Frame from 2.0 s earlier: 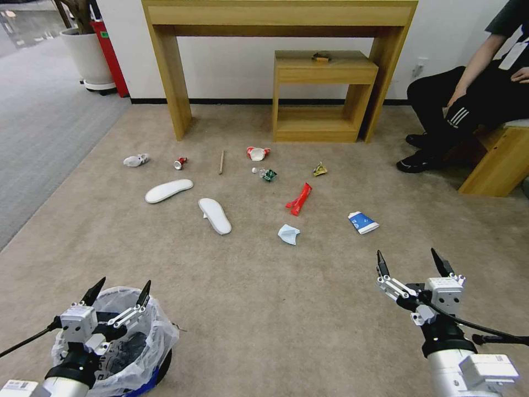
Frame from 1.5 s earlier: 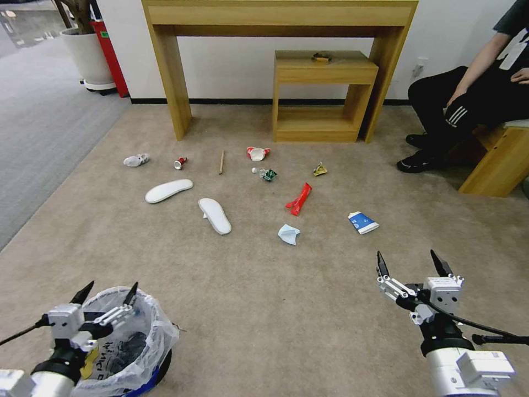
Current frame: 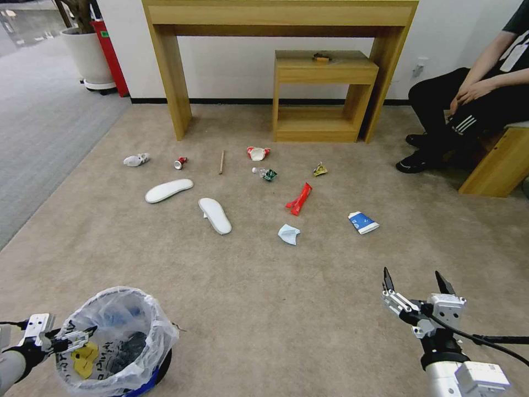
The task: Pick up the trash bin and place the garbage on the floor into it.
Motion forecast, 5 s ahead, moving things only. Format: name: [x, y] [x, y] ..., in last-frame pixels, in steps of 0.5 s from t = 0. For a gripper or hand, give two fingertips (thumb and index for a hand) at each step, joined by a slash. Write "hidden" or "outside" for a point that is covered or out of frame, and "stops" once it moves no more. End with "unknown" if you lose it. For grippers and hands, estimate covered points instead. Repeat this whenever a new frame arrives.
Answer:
blue trash bin with white liner: [117, 344] [118, 344] [122, 338] [136, 306] [160, 286] [169, 299] [170, 301] [170, 302] [159, 297] [145, 287] [136, 279]
white slipper: [215, 216] [215, 216] [215, 216] [215, 216] [215, 216] [223, 222] [267, 251] [306, 286] [321, 306] stops
white slipper: [169, 190] [169, 190] [169, 190] [169, 190] [169, 190] [175, 195] [209, 218] [238, 245] [247, 261] stops
light blue face mask: [288, 234] [288, 234] [288, 234] [288, 234] [288, 234] [298, 241] [354, 276] [409, 317] hidden hidden [434, 344]
long red wrapper: [299, 200] [299, 200] [299, 200] [299, 200] [299, 200] [308, 205] [358, 232] [406, 262] [426, 279] stops
hand on the left: [455, 109]/[451, 115] [455, 109]/[452, 115] [455, 109]/[452, 114] [455, 109]/[452, 114] [455, 109]/[451, 114] [468, 112]/[464, 118] outside outside outside outside outside
hand on the right: [460, 91]/[457, 101] [460, 91]/[458, 100] [460, 90]/[458, 99] [460, 90]/[458, 99] [460, 90]/[458, 99] [473, 94]/[470, 104] outside outside outside outside outside
robot's left gripper: [58, 332]/[96, 329] [70, 333]/[94, 330] [86, 325]/[89, 325] [90, 312]/[90, 312] [122, 277]/[122, 277] [126, 285]/[126, 285] [129, 286]/[129, 286] [129, 286]/[130, 286] [116, 287]/[116, 287] [101, 273]/[101, 273] [99, 272]/[100, 272]
robot's right gripper: [437, 274]/[385, 270] [439, 274]/[388, 269] [442, 276]/[390, 270] [446, 270]/[394, 262] [452, 257]/[399, 249] [444, 254]/[393, 246] [445, 257]/[395, 248] [445, 260]/[395, 250] [432, 262]/[386, 254] [377, 292]/[343, 289] [332, 304]/[305, 310]

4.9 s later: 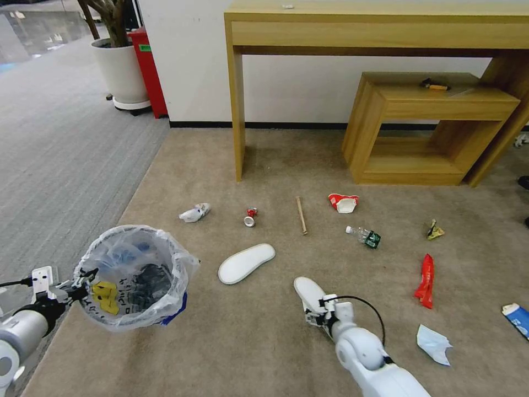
blue trash bin with white liner: [136, 279] [139, 280] [143, 281] [148, 282] [152, 284] [155, 285] [164, 284] [172, 283] [173, 281] [170, 279] [168, 277]
white slipper: [322, 309] [322, 309] [322, 309] [324, 305] [316, 251] [307, 185] [236, 211] [165, 237] [141, 251] [148, 257] [154, 261]
robot's left gripper: [97, 271]/[97, 271] [101, 271]/[101, 271] [104, 271]/[104, 271] [109, 271]/[109, 271] [113, 269]/[114, 269] [118, 273]/[119, 273] [139, 275]/[139, 275] [147, 271]/[147, 271] [142, 267]/[142, 267] [138, 265]/[138, 265] [134, 265]/[134, 265]
robot's right gripper: [336, 306]/[307, 309] [327, 305]/[300, 311] [333, 306]/[311, 310] [332, 308]/[326, 309] [338, 281]/[338, 281] [309, 189]/[308, 189] [173, 181]/[172, 182] [155, 233]/[154, 234] [158, 261]/[154, 264] [174, 257]/[153, 274] [180, 252]/[146, 281]

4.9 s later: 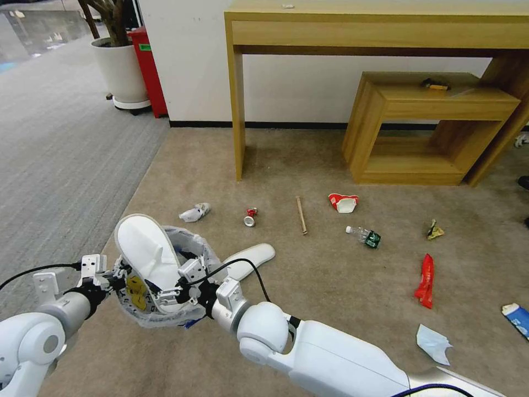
blue trash bin with white liner: [168, 277] [169, 278] [178, 275] [166, 279] [146, 285] [151, 289] [157, 292] [158, 290] [148, 293] [131, 298] [114, 304]
white slipper: [154, 261] [155, 262] [164, 264] [158, 270] [139, 277] [141, 281] [147, 283] [148, 281] [137, 284] [119, 289] [102, 294]
white slipper: [246, 263] [246, 263] [246, 263] [246, 263] [246, 263] [246, 263] [247, 267] [261, 287] [274, 299] [281, 302] [288, 305]
light blue face mask: [434, 344] [434, 344] [434, 344] [434, 344] [434, 344] [434, 344] [438, 349] [471, 379] [494, 394] [502, 394] [511, 395]
long red wrapper: [426, 282] [426, 282] [426, 282] [426, 282] [426, 282] [426, 282] [429, 287] [458, 310] [480, 324] [490, 328] [501, 332]
robot's left gripper: [133, 265]/[133, 265] [134, 266]/[134, 266] [143, 262]/[143, 262] [132, 267]/[132, 267] [108, 280]/[108, 280] [113, 284]/[113, 284] [120, 283]/[121, 283] [122, 281]/[122, 281] [110, 284]/[111, 284] [89, 297]/[90, 297] [74, 300]/[74, 300]
robot's right gripper: [181, 253]/[147, 281] [176, 261]/[140, 287] [179, 266]/[143, 288] [173, 258]/[135, 281] [210, 219]/[176, 239] [307, 225]/[276, 237] [327, 234]/[296, 243] [326, 237]/[295, 246] [318, 253]/[290, 266] [316, 274]/[299, 298] [319, 286]/[306, 311]

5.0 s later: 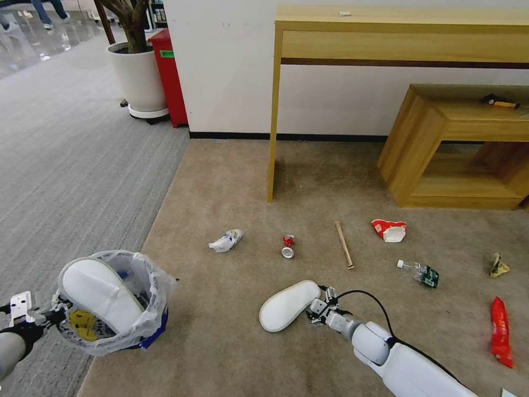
blue trash bin with white liner: [114, 304] [121, 299] [129, 295] [133, 293] [136, 291] [144, 288] [158, 285] [170, 284] [173, 283] [169, 282] [162, 289]
white slipper: [102, 294] [110, 291] [118, 288] [122, 285] [125, 282] [134, 279] [148, 276] [161, 276] [164, 275] [162, 277] [159, 289]
white slipper: [288, 305] [287, 303] [286, 302] [283, 298] [279, 293] [279, 255] [235, 207] [164, 221] [159, 261] [171, 276] [178, 306]
robot's left gripper: [74, 300]/[74, 300] [81, 295]/[81, 295] [93, 290]/[93, 289] [95, 287]/[95, 287] [98, 284]/[99, 284] [106, 280]/[106, 280] [122, 273]/[122, 273] [138, 273]/[139, 273] [141, 269]/[141, 269] [137, 269]/[138, 269] [128, 278]/[128, 278]
robot's right gripper: [319, 286]/[306, 311] [306, 280]/[293, 304] [305, 281]/[292, 304] [295, 275]/[284, 296] [288, 281]/[283, 289] [285, 265]/[285, 265] [256, 186]/[255, 186] [152, 245]/[151, 246] [165, 271]/[161, 273] [178, 262]/[155, 276] [213, 229]/[177, 248]

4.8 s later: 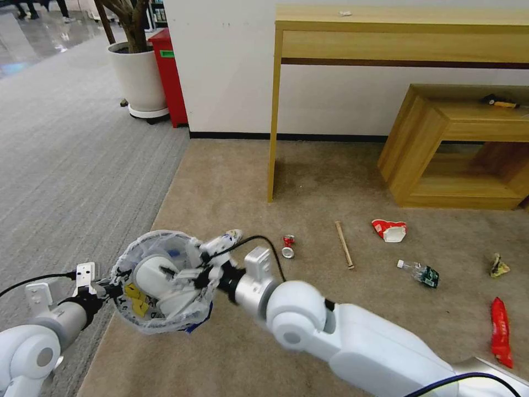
blue trash bin with white liner: [164, 282] [158, 297] [150, 306] [149, 309] [149, 307] [131, 313] [106, 333] [96, 339] [81, 345] [72, 347] [80, 341]
white slipper: [161, 283] [154, 296] [146, 303] [145, 307] [144, 304] [126, 310] [101, 330] [92, 335] [77, 341] [68, 344] [76, 338]
white slipper: [179, 299] [174, 314] [167, 323] [165, 327] [165, 325] [150, 328] [125, 346] [115, 351] [101, 358] [93, 361] [100, 356]
light blue face mask: hidden [511, 395] hidden [511, 395] [489, 379] [450, 371] [381, 364] [319, 359] [317, 359] [317, 360] [315, 344]
long red wrapper: [501, 332] [501, 332] [501, 332] [501, 332] [477, 312] [439, 299] [382, 295] [331, 293] stops
robot's left gripper: [132, 271]/[132, 271] [122, 288]/[122, 288] [113, 297]/[113, 297] [111, 298]/[111, 298] [112, 294]/[112, 294] [93, 300]/[93, 300] [66, 327]/[66, 327] [58, 329]/[58, 329] [39, 342]/[39, 342] [30, 342]/[30, 342] [32, 338]/[32, 337]
robot's right gripper: [193, 252]/[159, 272] [274, 212]/[241, 228] [341, 225]/[307, 234] [360, 246]/[324, 253] [373, 254]/[335, 260] [374, 257]/[337, 264] [382, 258]/[344, 265] [384, 288]/[348, 298] [355, 338]/[327, 353] [330, 344]/[308, 357] [322, 349]/[314, 354]

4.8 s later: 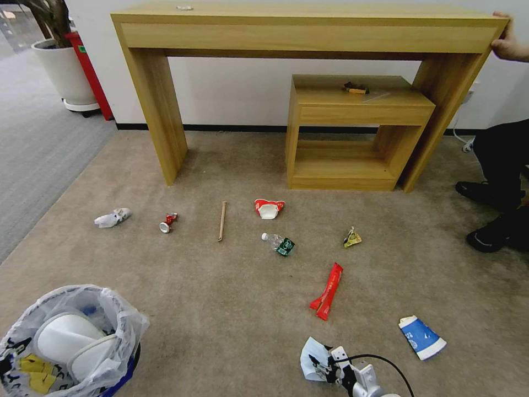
blue trash bin with white liner: [72, 345] [92, 336] [112, 327] [132, 318] [149, 314] [167, 309] [163, 310] [150, 315] [153, 316] [154, 314] [155, 312]
white slipper: [68, 342] [88, 332] [108, 322] [128, 313] [145, 308] [162, 303] [158, 305] [145, 310] [148, 311] [149, 309] [149, 306]
white slipper: [93, 359] [112, 351] [132, 343] [151, 335] [166, 332] [182, 328] [178, 329] [167, 333] [170, 334] stops
light blue face mask: [317, 360] [314, 321] [311, 283] [308, 245] [259, 268] [209, 290] [183, 301] [174, 303] [176, 304] [177, 301] [179, 299]
robot's left gripper: [29, 341]/[30, 341] [37, 334]/[37, 334] [53, 324]/[53, 324] [92, 308]/[92, 308] [128, 296]/[128, 296] [134, 293]/[135, 293] [119, 298]/[119, 298] [113, 304]/[113, 304] [115, 304]/[115, 304] [116, 302]/[116, 302] [116, 299]/[116, 299]
robot's right gripper: [324, 349]/[311, 357] [319, 349]/[319, 349] [324, 327]/[324, 327] [312, 241]/[312, 241] [209, 243]/[209, 243] [185, 269]/[179, 278] [245, 223]/[221, 239] [355, 282]/[326, 280] [346, 293]/[320, 288] [338, 296]/[322, 292] [330, 293]/[328, 293]

